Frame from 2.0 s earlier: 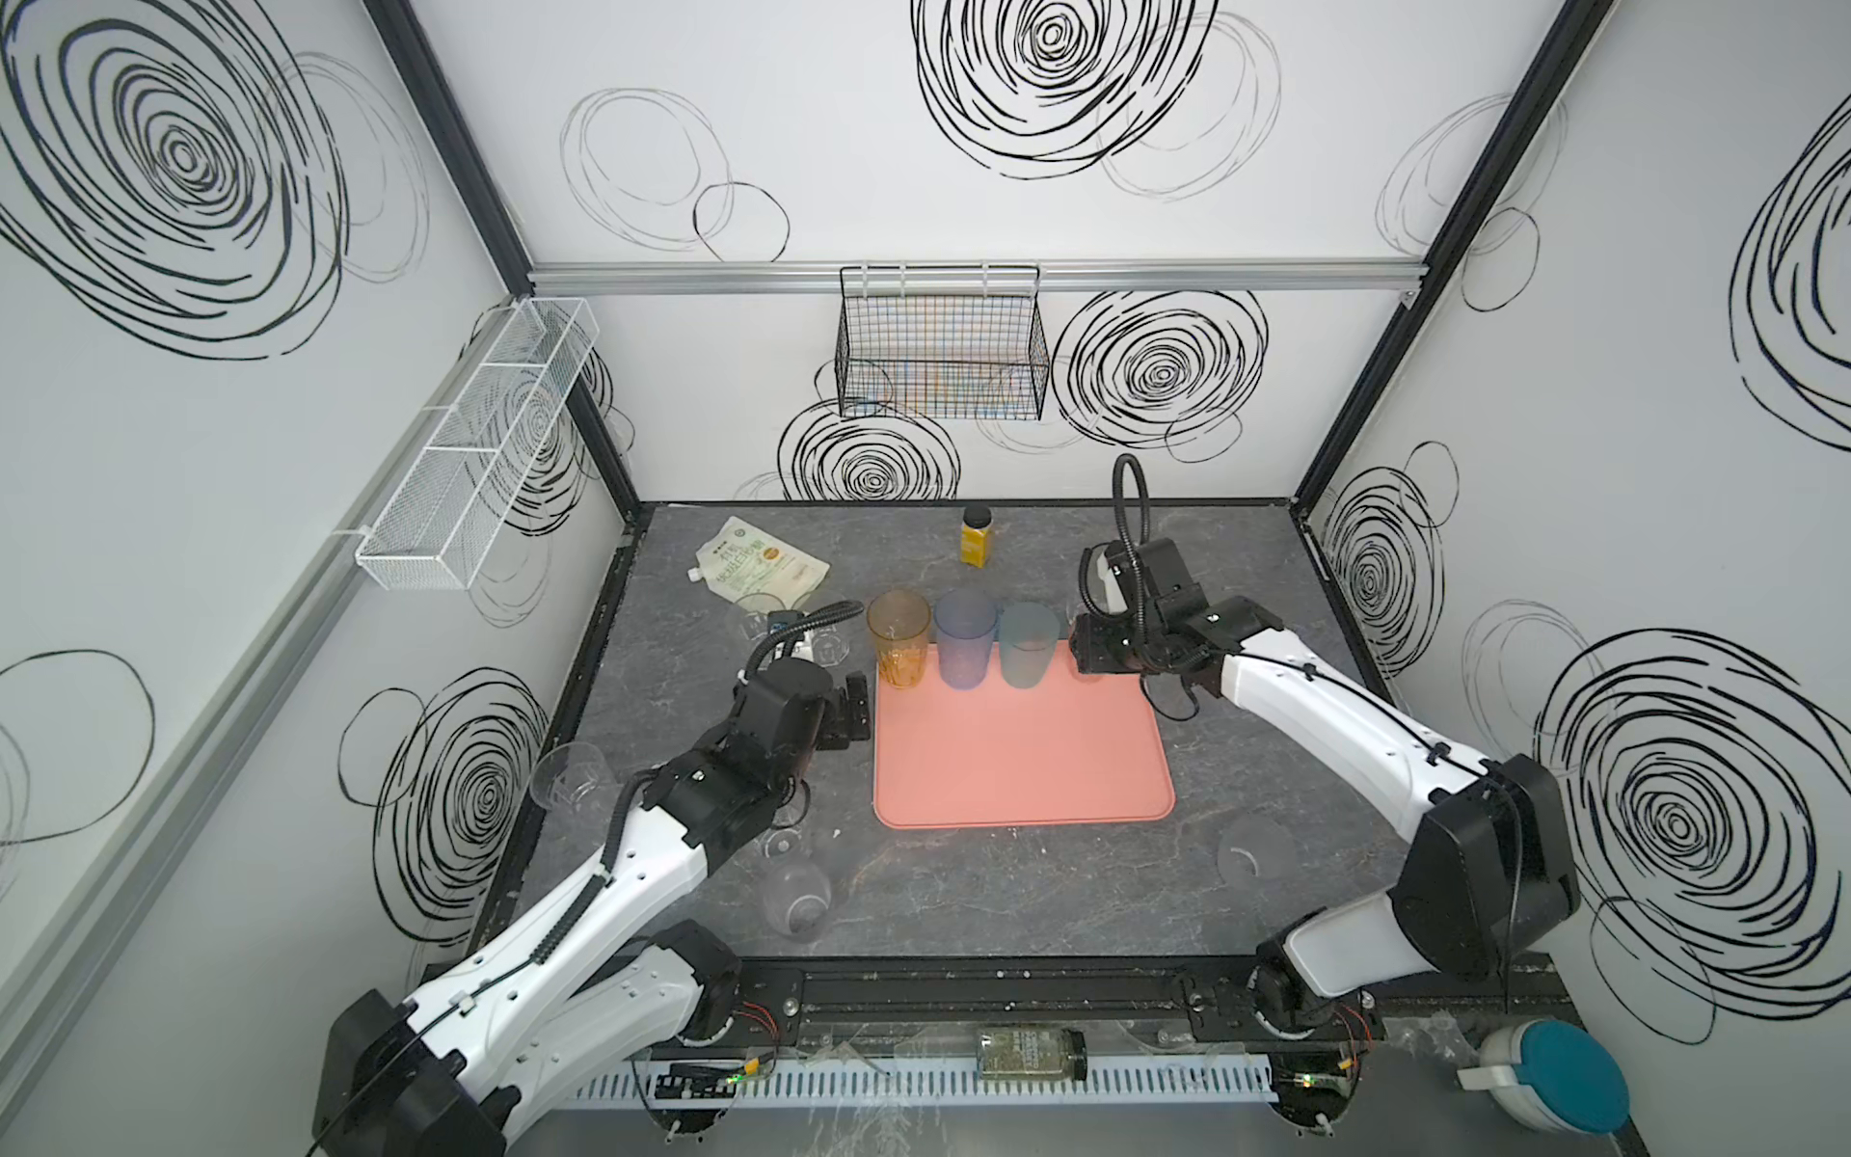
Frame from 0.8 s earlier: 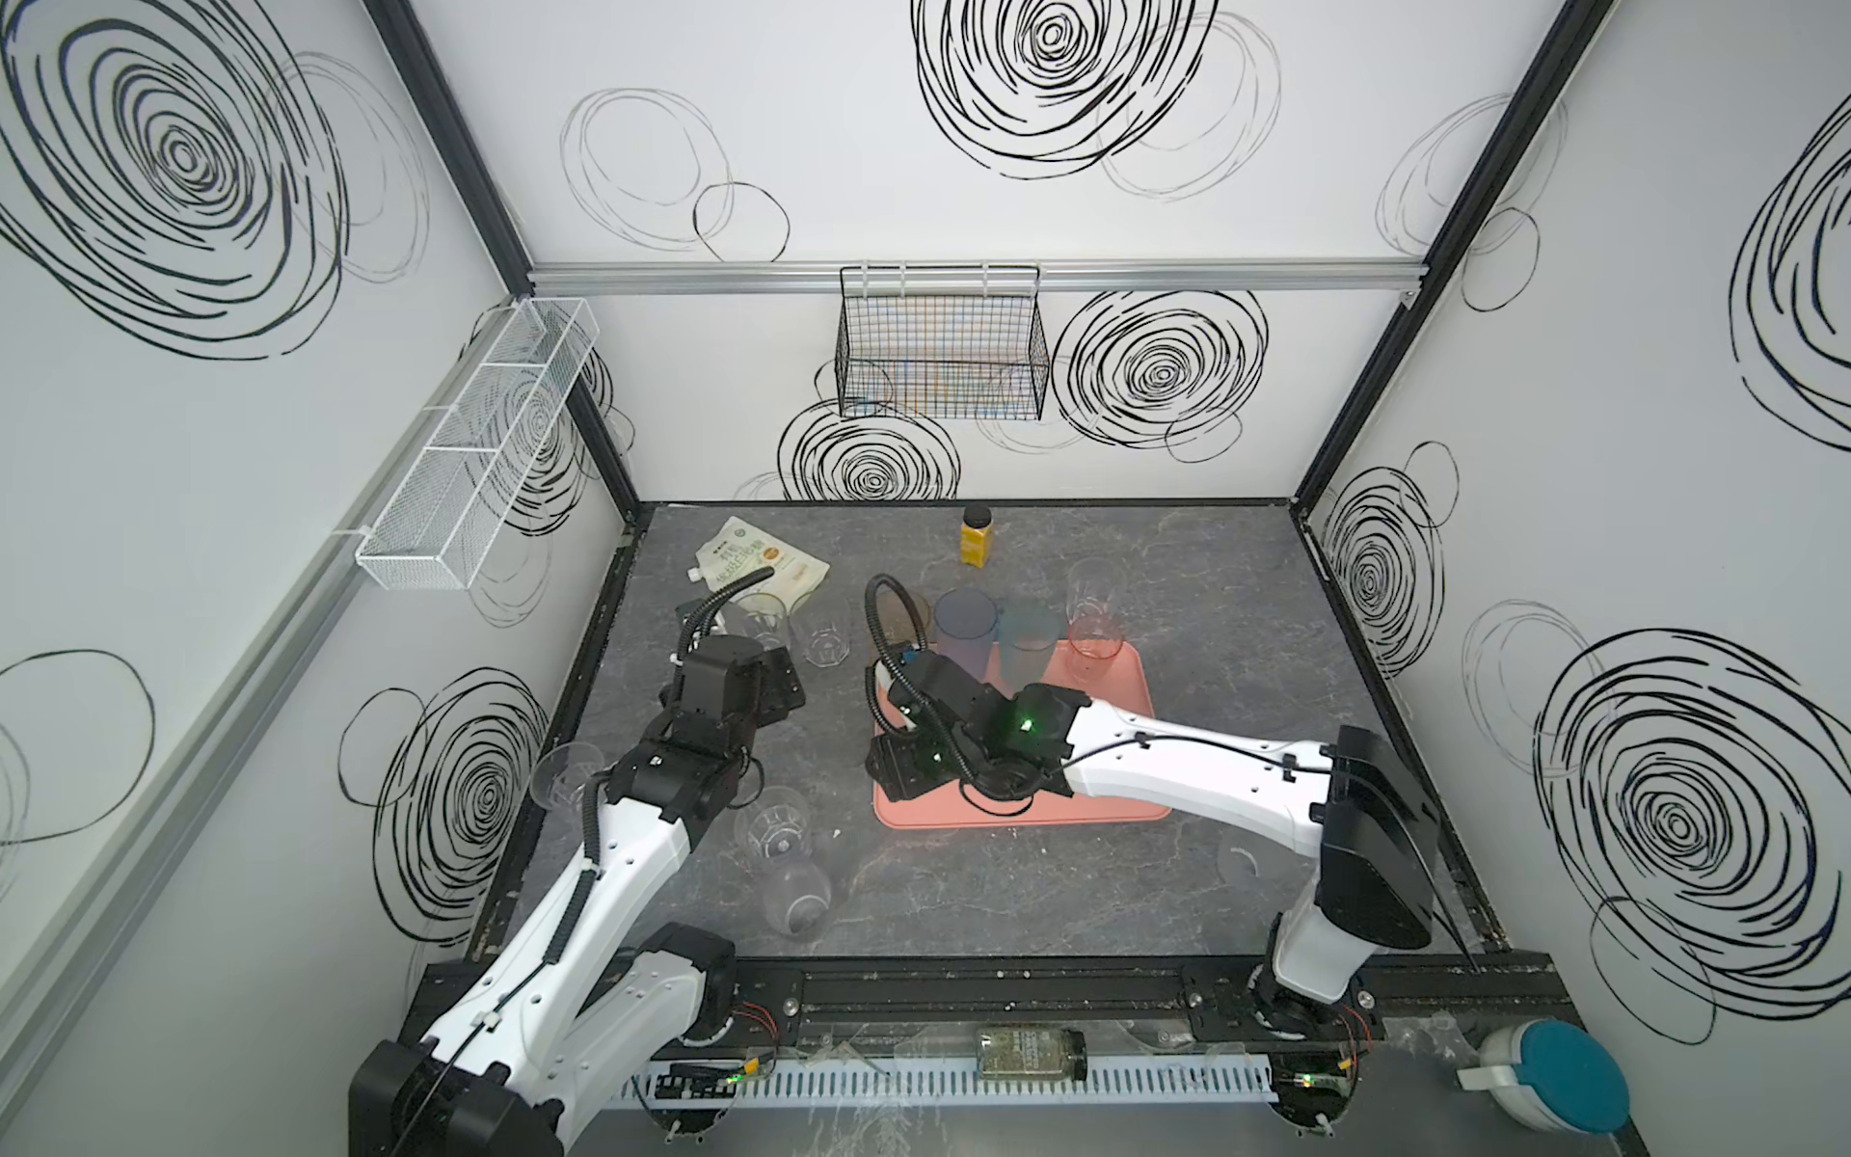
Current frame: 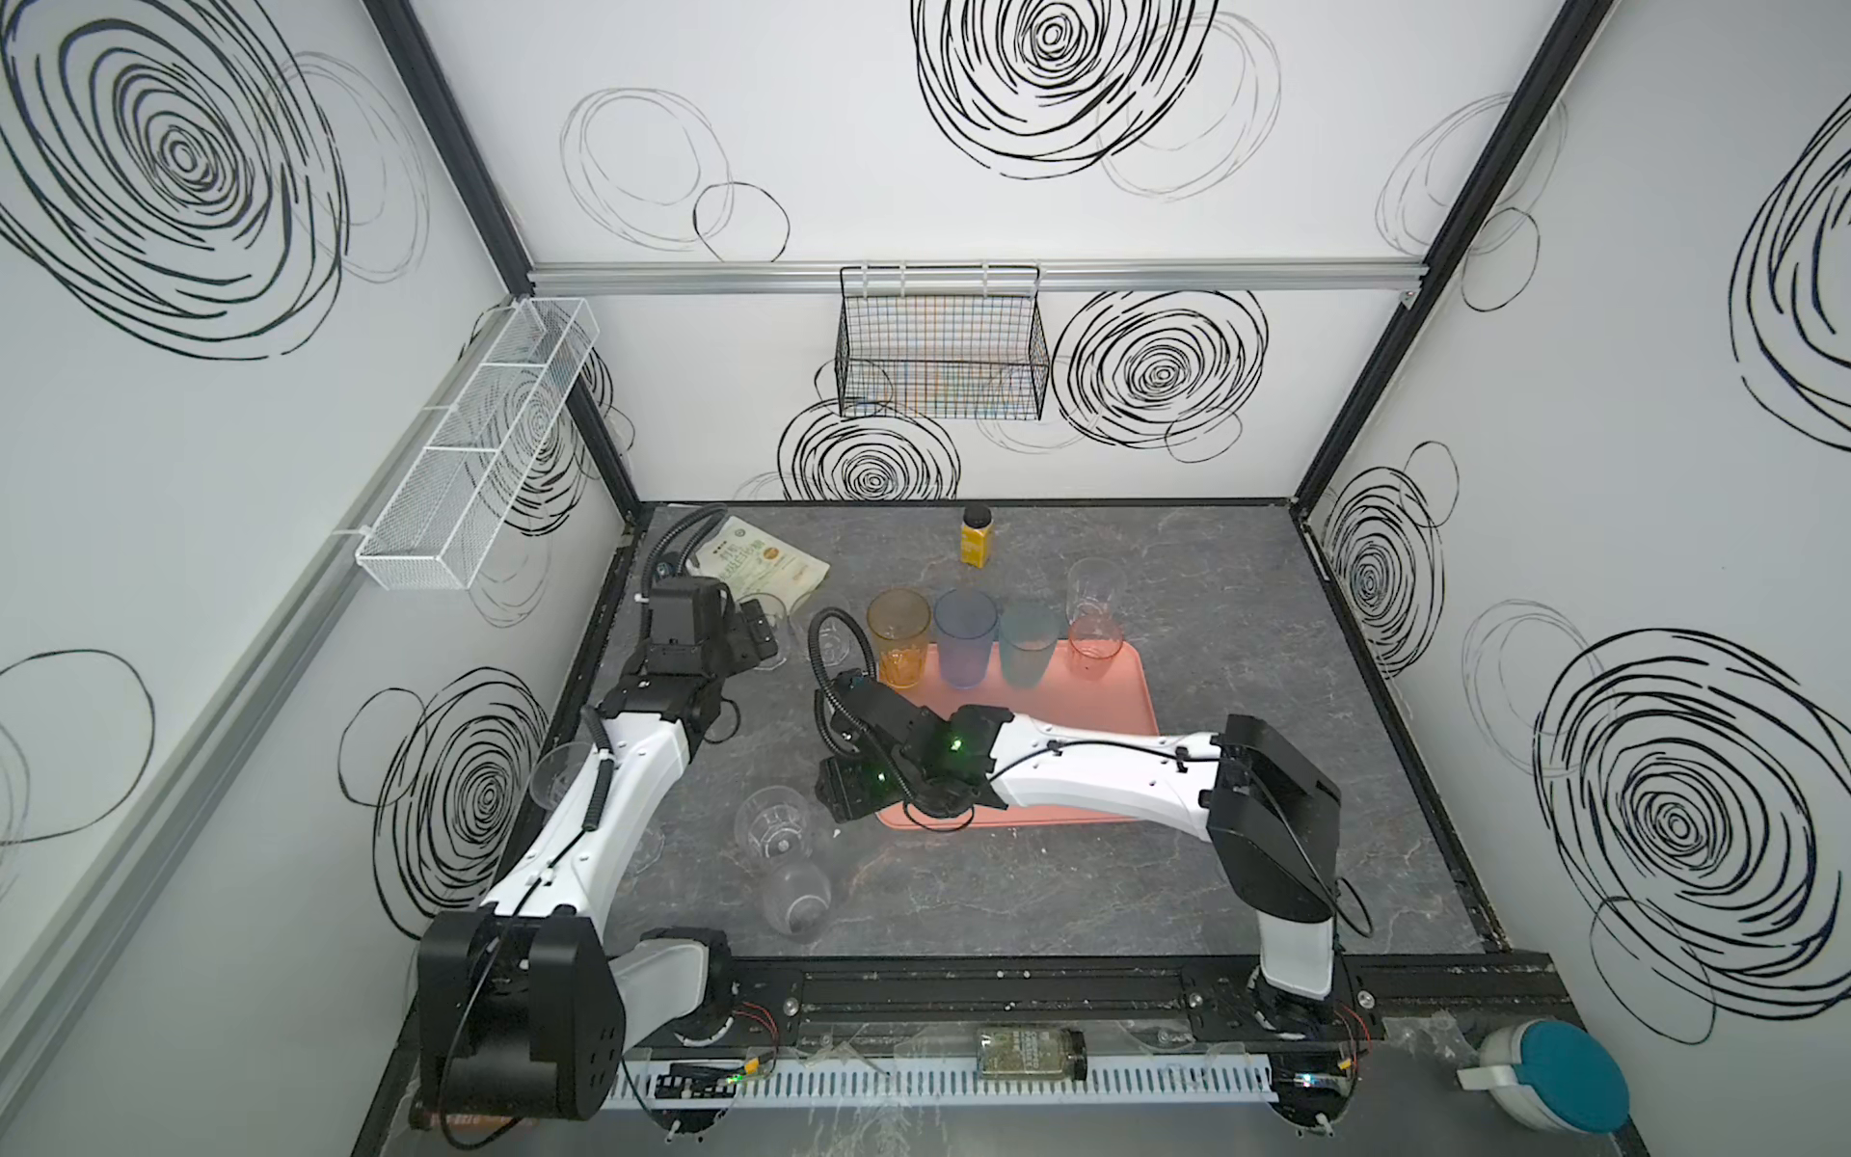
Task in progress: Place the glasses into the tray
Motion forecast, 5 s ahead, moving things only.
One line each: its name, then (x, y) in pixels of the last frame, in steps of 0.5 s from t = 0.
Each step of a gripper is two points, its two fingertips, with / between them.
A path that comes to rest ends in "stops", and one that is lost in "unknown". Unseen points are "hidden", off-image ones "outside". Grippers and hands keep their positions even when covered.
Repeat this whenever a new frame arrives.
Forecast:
clear faceted glass: (775, 830) (775, 830) (783, 816) (791, 801) (820, 776) (882, 734) (929, 701) (916, 705) (904, 709) stops
left gripper: (758, 605)/(775, 651) (761, 590)/(784, 636) (752, 589)/(775, 634) (743, 588)/(766, 632) (745, 586)/(767, 630) (763, 582)/(785, 627) (778, 579)/(798, 625) (777, 580)/(797, 626) (776, 581)/(796, 627) (783, 583)/(801, 628) (802, 586)/(816, 630)
right gripper: (827, 813)/(819, 778) (824, 804)/(819, 787) (822, 799)/(815, 782) (820, 793)/(812, 778) (842, 774)/(834, 760) (901, 736)/(894, 722) (946, 706)/(940, 691) (930, 707)/(924, 691) (915, 708)/(909, 691) (918, 704)/(911, 683) (948, 693)/(940, 662)

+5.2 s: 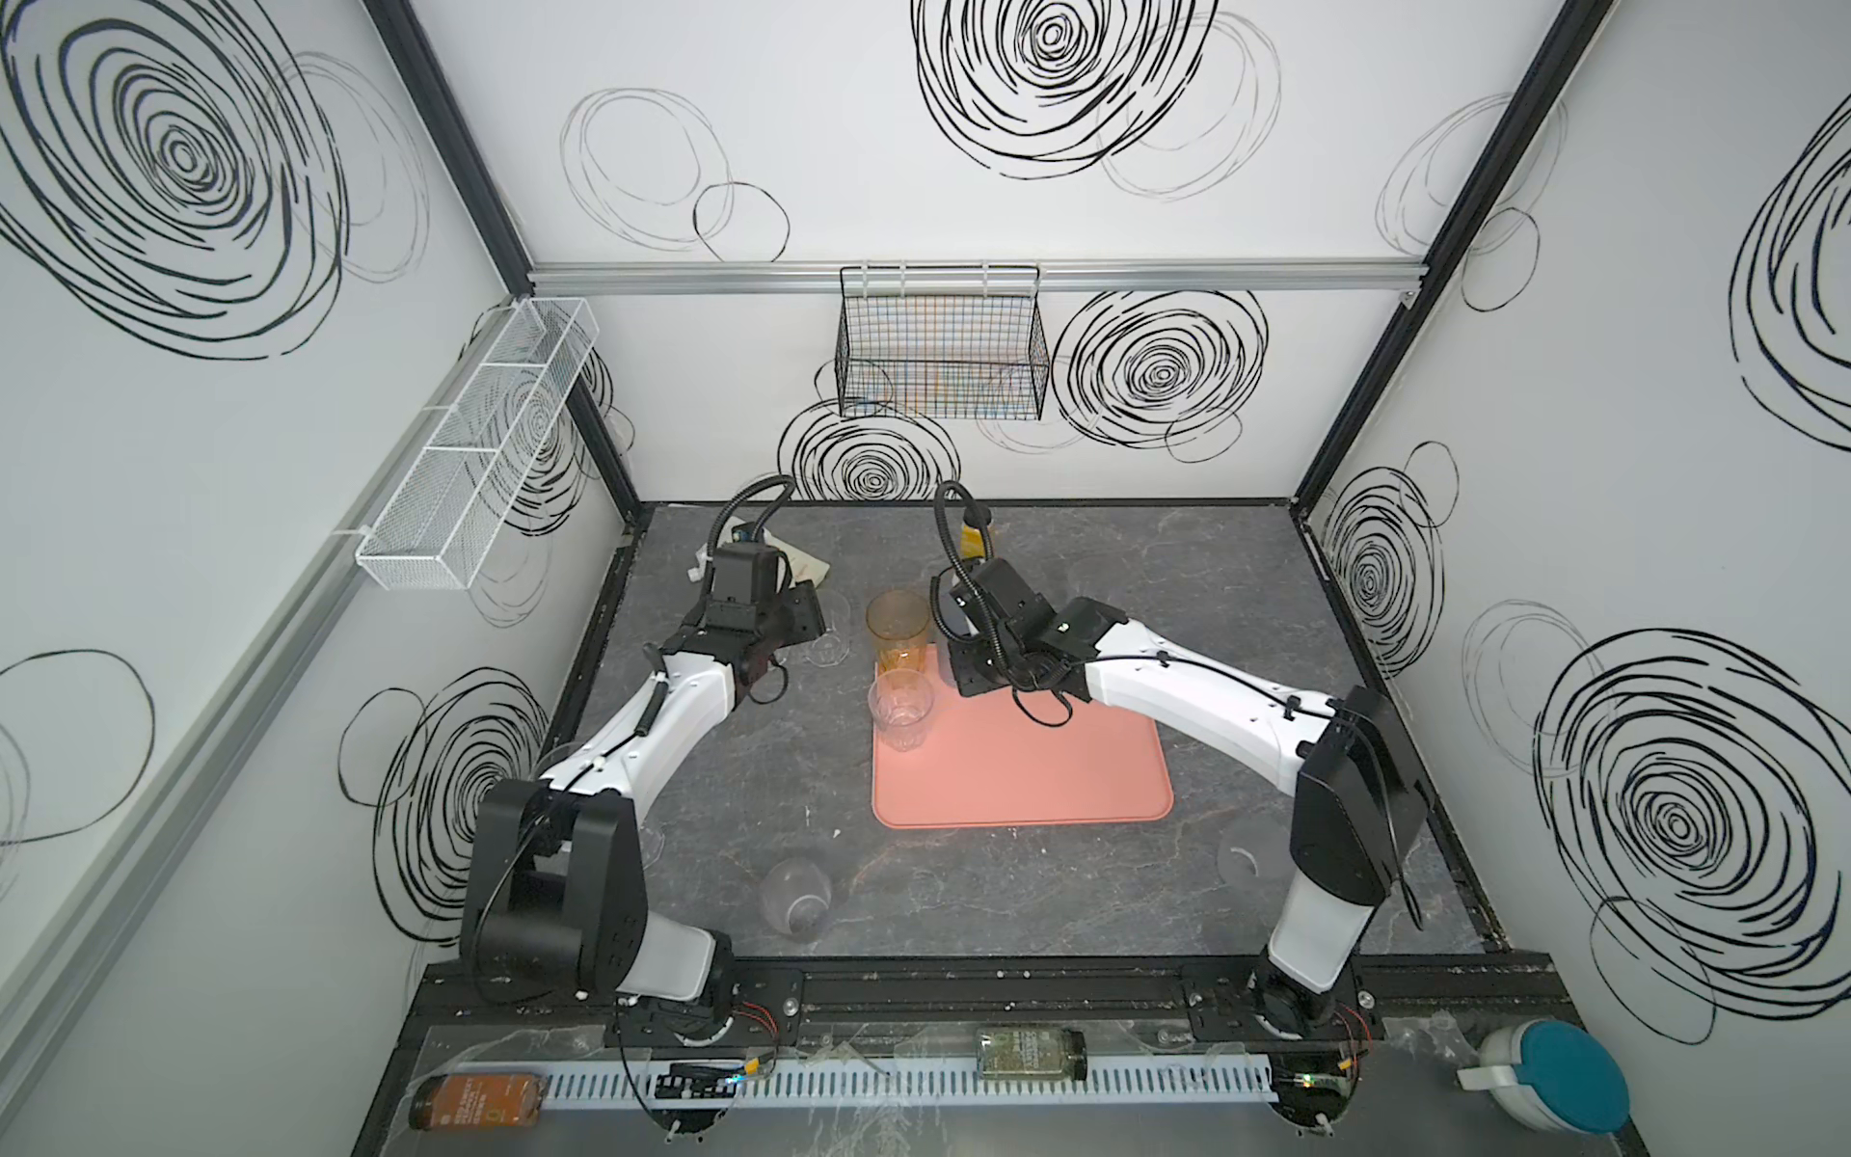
clear faceted glass: (821, 636) (821, 636) (821, 636) (821, 636) (821, 615) (821, 599) hidden hidden hidden hidden hidden
left gripper: (810, 587)/(821, 631) (836, 586)/(841, 629) (859, 576)/(859, 619) (862, 596)/(860, 627) (854, 584)/(852, 614) (872, 578)/(869, 611) (972, 630)/(961, 662) (1063, 693)/(1044, 724) (1063, 688)/(1037, 731) (1078, 675)/(1043, 731) (1011, 635)/(987, 690)
right gripper: (960, 688)/(952, 654) (974, 698)/(965, 663) (980, 703)/(972, 668) (983, 703)/(975, 668) (987, 700)/(978, 665) (1006, 695)/(998, 660) (1067, 688)/(1062, 653) (1117, 691)/(1117, 656) (1110, 703)/(1111, 668) (1104, 703)/(1107, 668) (1081, 690)/(1081, 655)

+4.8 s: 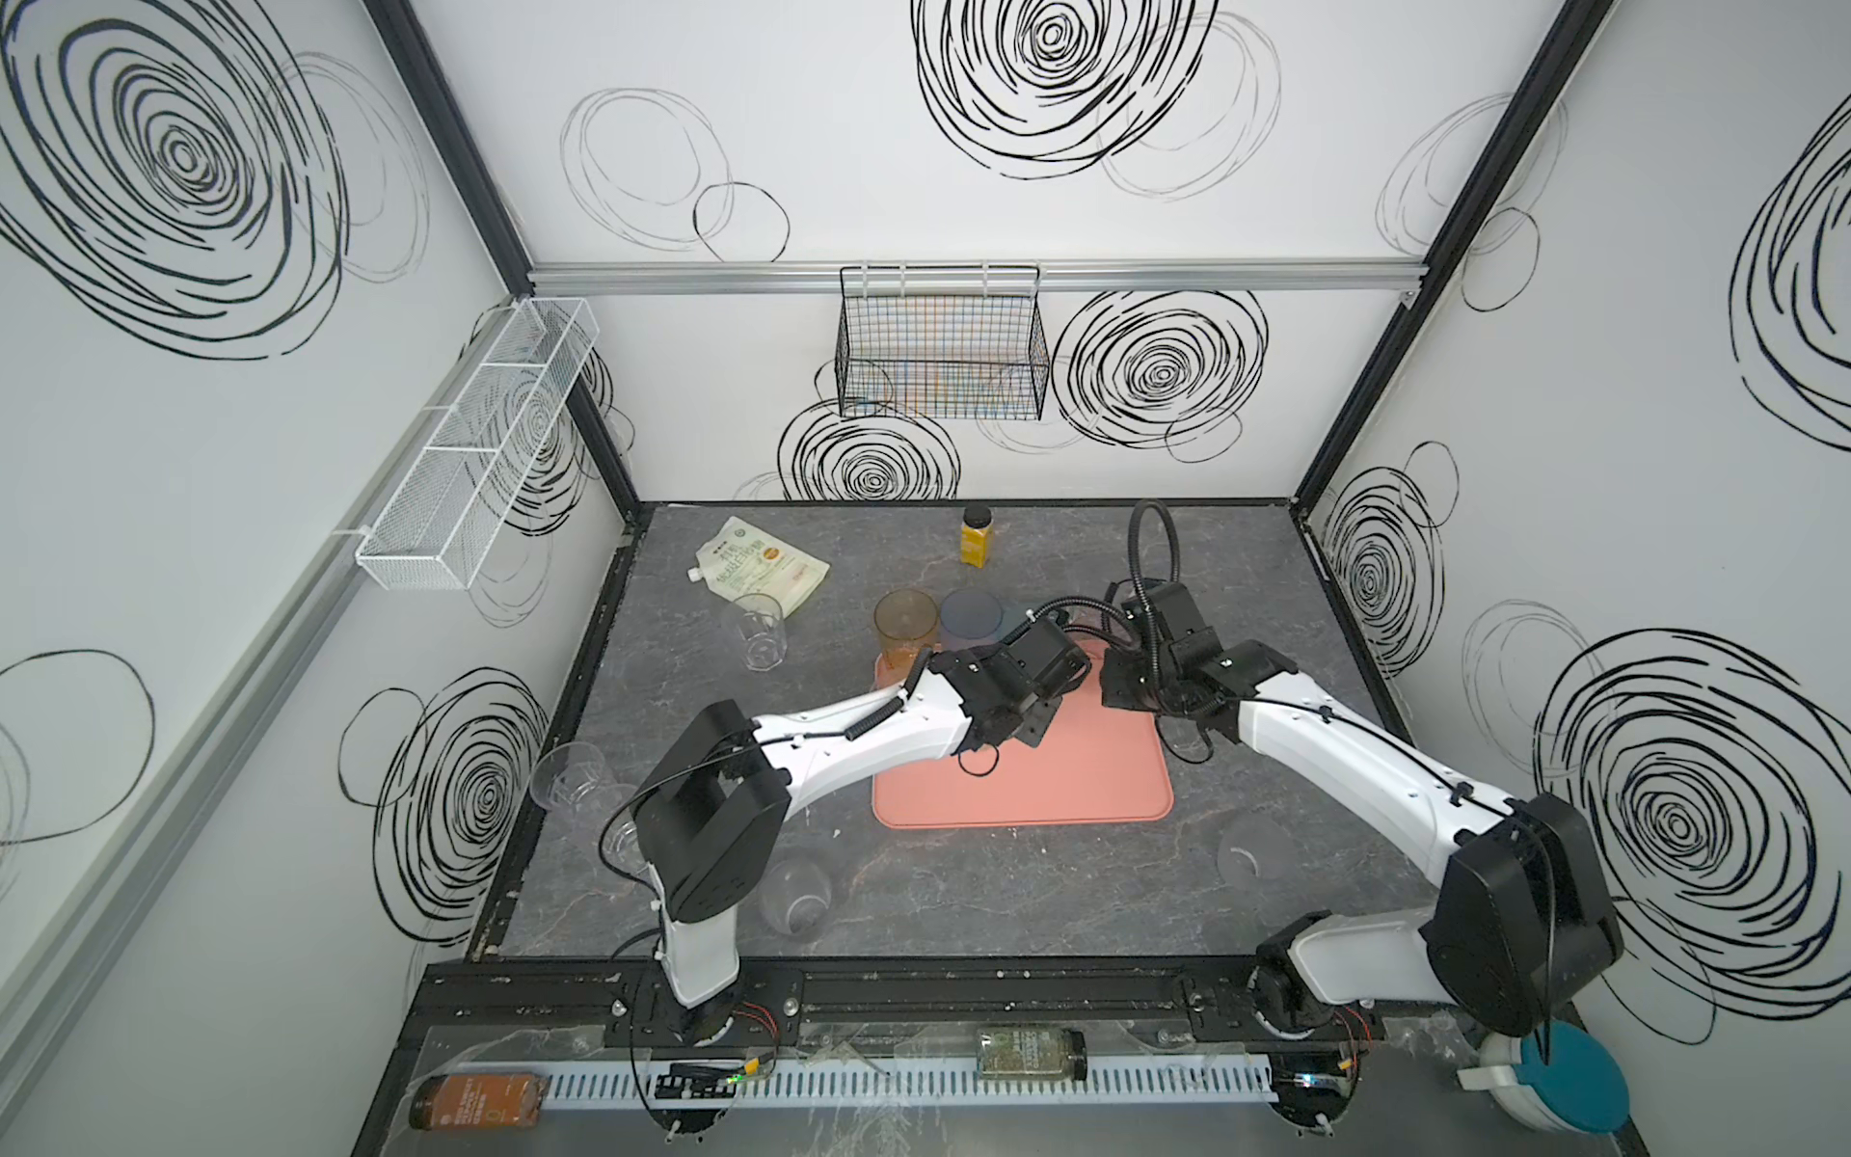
clear faceted glass: (761, 628) hidden (761, 628) (761, 628) (757, 618) (766, 579) (885, 578) (994, 612) (1015, 618) (1048, 619) (1090, 624)
left gripper: (1085, 662)/(1050, 720) (901, 595)/(893, 646) (729, 578)/(746, 622) (734, 586)/(749, 624) (746, 599)/(751, 613) (754, 576)/(760, 593) (864, 588)/(865, 606) (978, 617)/(975, 634) (1011, 621)/(1005, 639) (1048, 619)/(1039, 647) (1043, 606)/(1024, 668)
right gripper: (1102, 703)/(1105, 668) (1049, 672)/(1045, 634) (934, 662)/(923, 628) (920, 677)/(908, 640) (914, 677)/(903, 639) (904, 667)/(892, 627) (956, 646)/(940, 598) (1041, 664)/(1029, 602) (1041, 670)/(1042, 617) (1069, 664)/(1072, 634) (1116, 660)/(1116, 641)

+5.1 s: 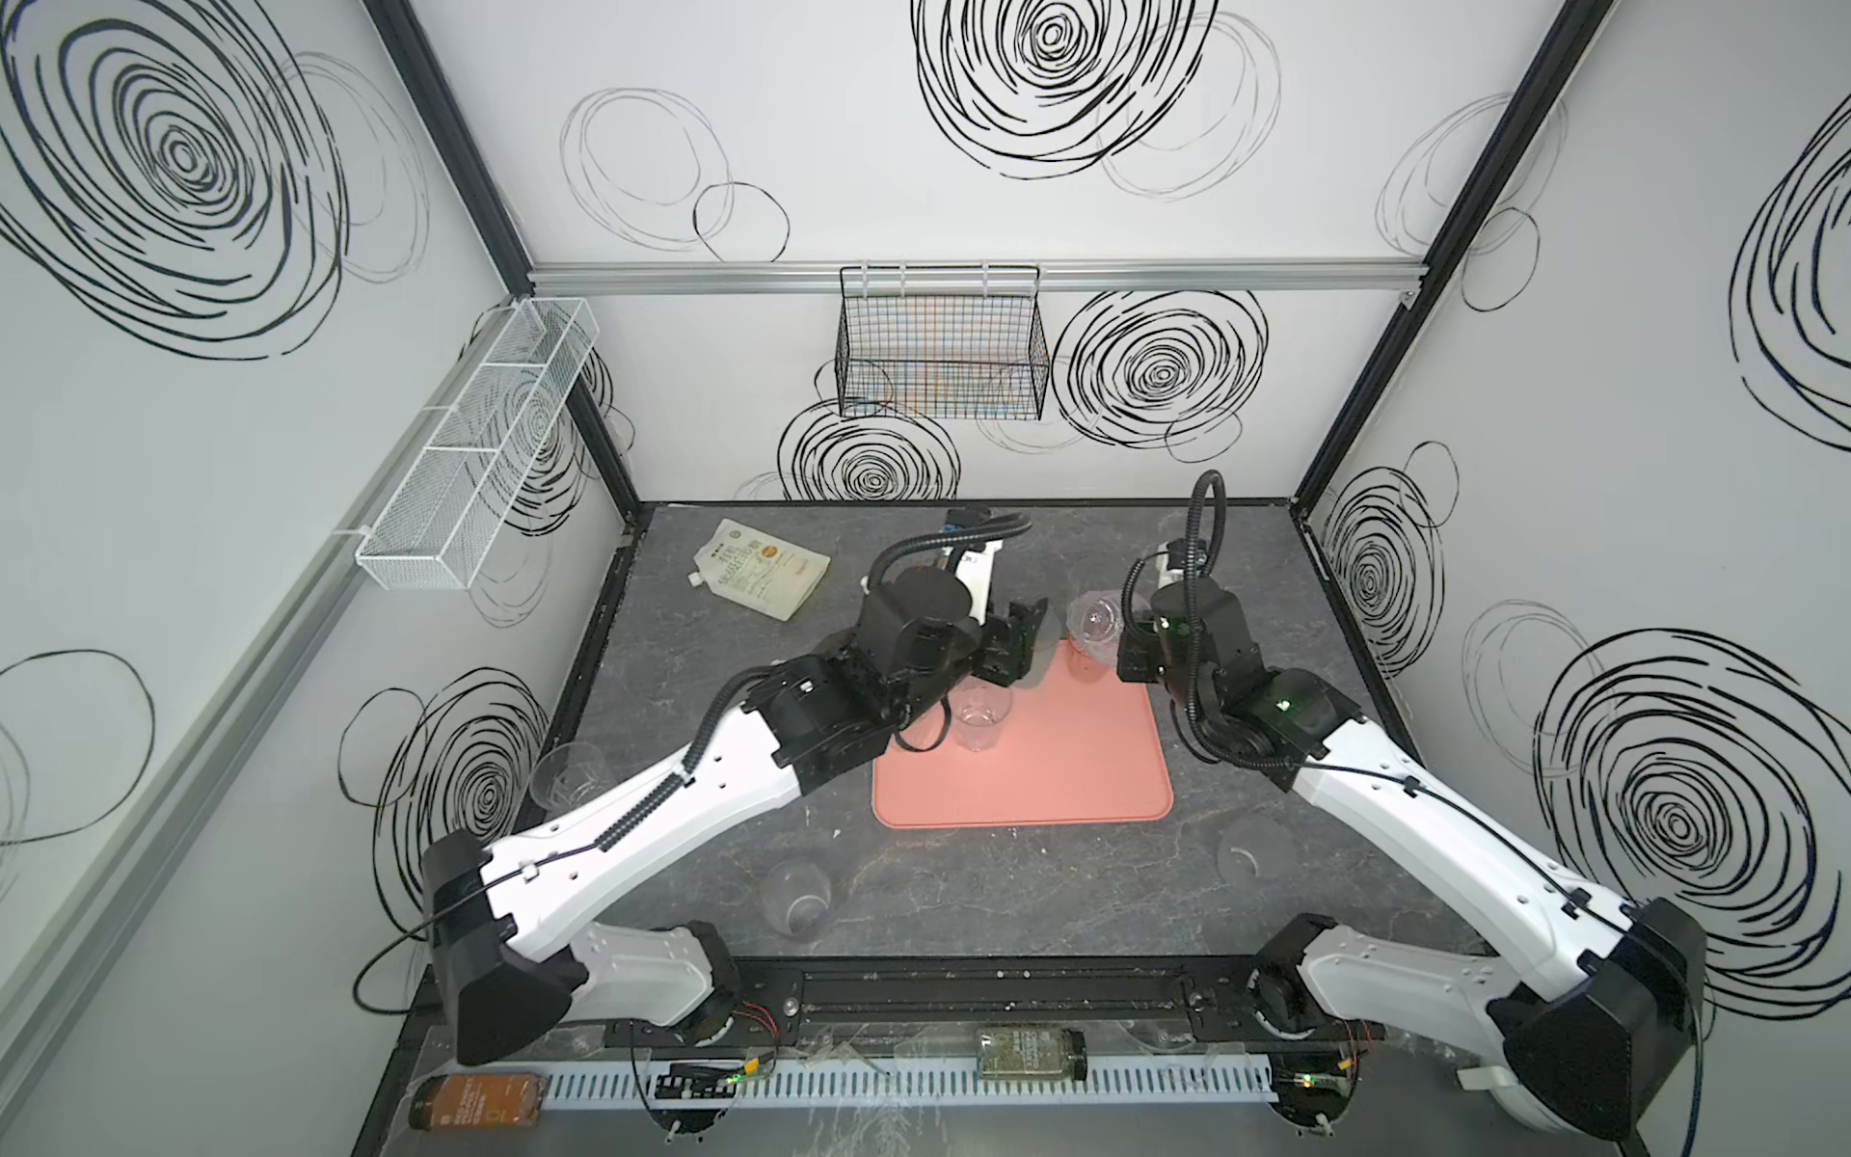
clear faceted glass: (1096, 625) (1085, 690) (1068, 722) (1056, 720) stops
left gripper: (1041, 605)/(1021, 671) (868, 626)/(864, 690) (838, 657)/(838, 716) (836, 665)/(836, 725) (834, 665)/(834, 726) (829, 653)/(831, 711) (823, 635)/(828, 691) (736, 662)/(749, 700) (696, 715)/(710, 745) (691, 741)/(704, 765) (719, 754)/(725, 772)
right gripper: (1122, 659)/(1122, 642) (1114, 700)/(1114, 683) (1092, 722)/(1088, 704) (1074, 718)/(1069, 700) (1062, 711)/(1056, 689) (1037, 703)/(1029, 676) (1008, 696)/(998, 663) (964, 699)/(952, 664) stops

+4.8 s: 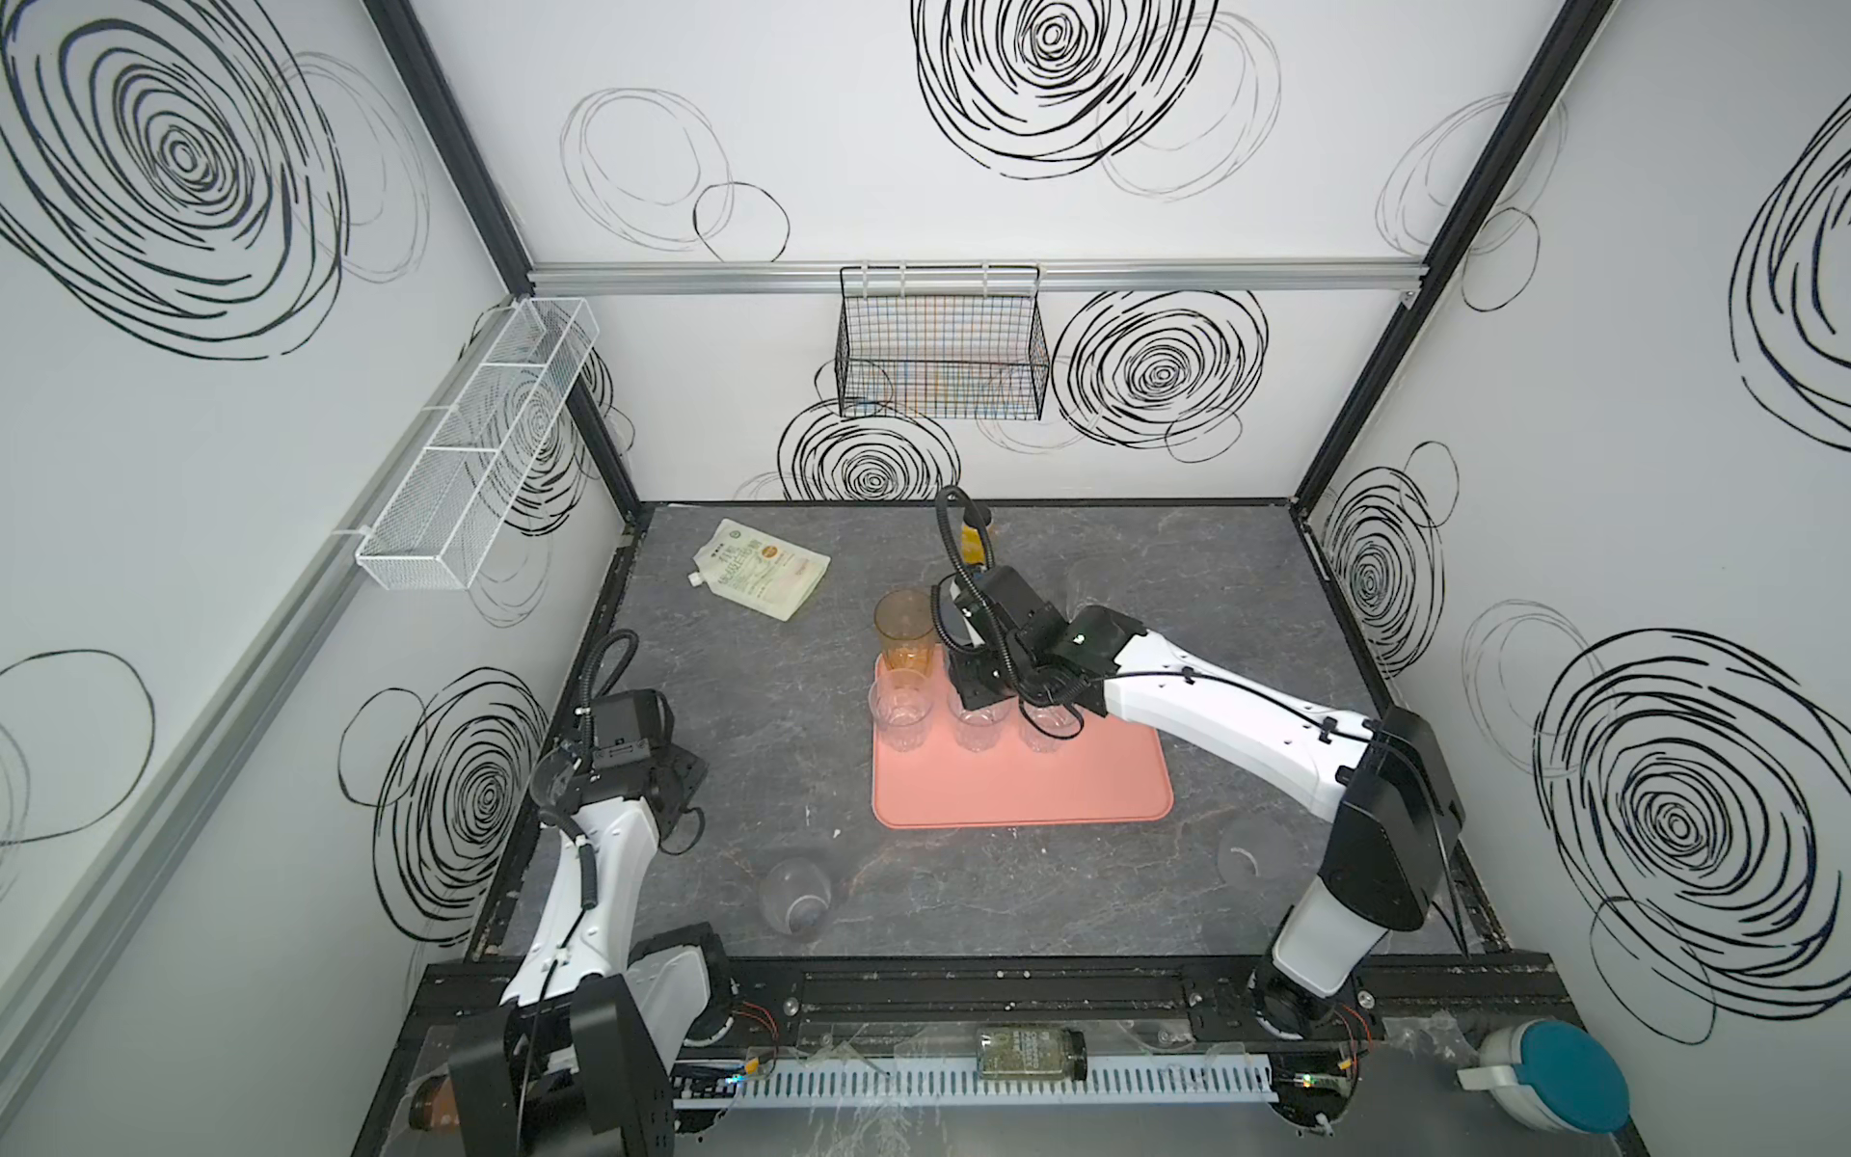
clear faceted glass: hidden hidden (781, 795) (786, 791) (787, 786) (787, 784) (787, 784) (787, 784) (844, 747) (988, 720) (1131, 694)
left gripper: (691, 755)/(700, 772) (773, 753)/(775, 772) (813, 750)/(808, 772) (828, 731)/(810, 770) (803, 675)/(804, 712) (719, 663)/(732, 696) (685, 668)/(699, 700) (695, 650)/(710, 684) (737, 626)/(749, 667) (794, 621)/(800, 673) (850, 617)/(852, 679)
right gripper: (960, 703)/(949, 668) (958, 705)/(946, 671) (955, 713)/(943, 678) (959, 717)/(947, 682) (928, 721)/(914, 687) (842, 756)/(826, 723) (803, 778)/(788, 751) (803, 777)/(793, 759) (865, 746)/(858, 731) (1011, 724)/(1007, 708) (1157, 702)/(1156, 684)

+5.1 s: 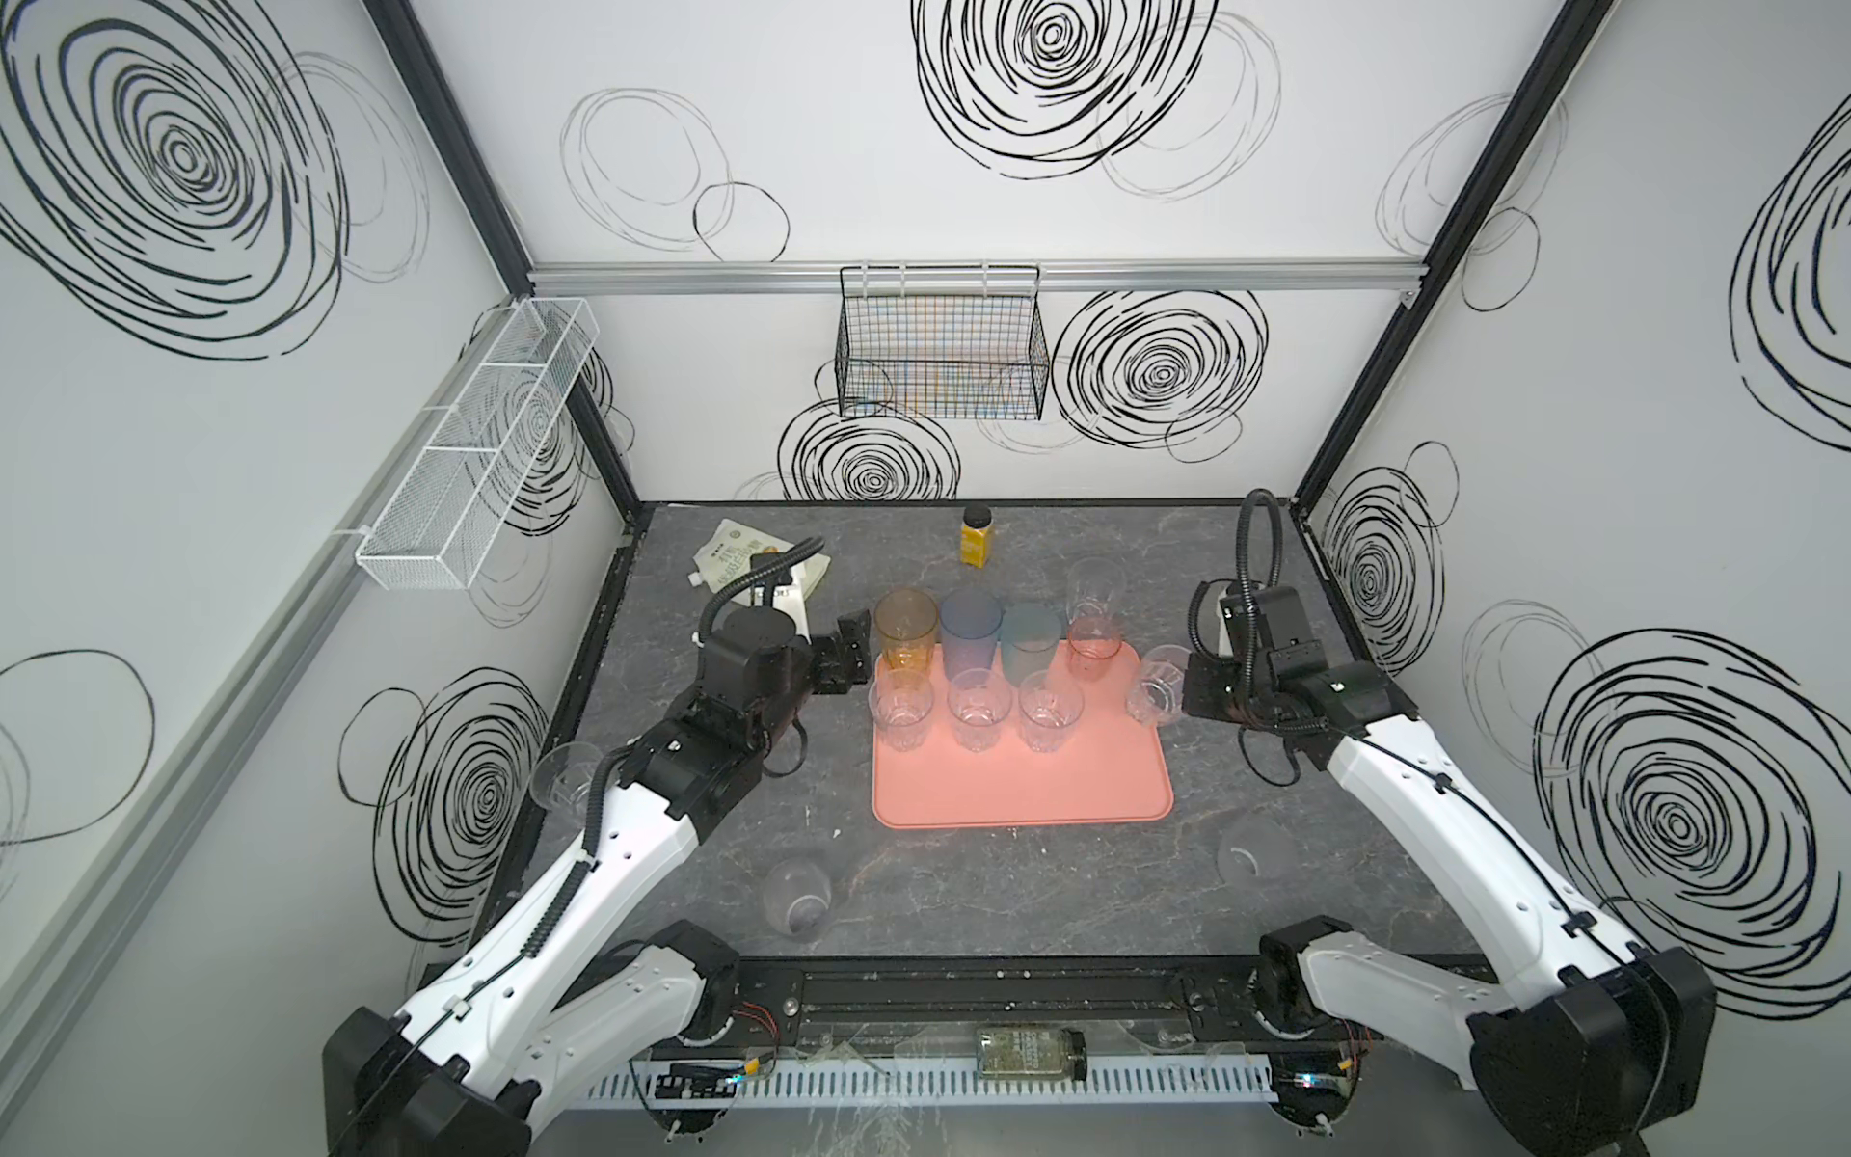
clear faceted glass: (1160, 688) (1135, 711) (1116, 714) stops
left gripper: (862, 616)/(862, 680) (847, 639)/(849, 696) (838, 648)/(844, 702) (827, 643)/(835, 696) (822, 642)/(831, 694) (826, 638)/(832, 690) (832, 646)/(838, 698) (817, 648)/(827, 698) (761, 664)/(773, 707) (674, 686)/(688, 717) (645, 700)/(660, 729)
right gripper: (1186, 697)/(1186, 680) (1157, 707)/(1157, 690) (1137, 706)/(1139, 688) (1134, 706)/(1137, 679) (1134, 697)/(1137, 663) (1145, 699)/(1148, 662) (1123, 681)/(1126, 644) (1084, 654)/(1085, 618) (1057, 649)/(1051, 614) (1047, 645)/(1035, 610) (1041, 645)/(1027, 610)

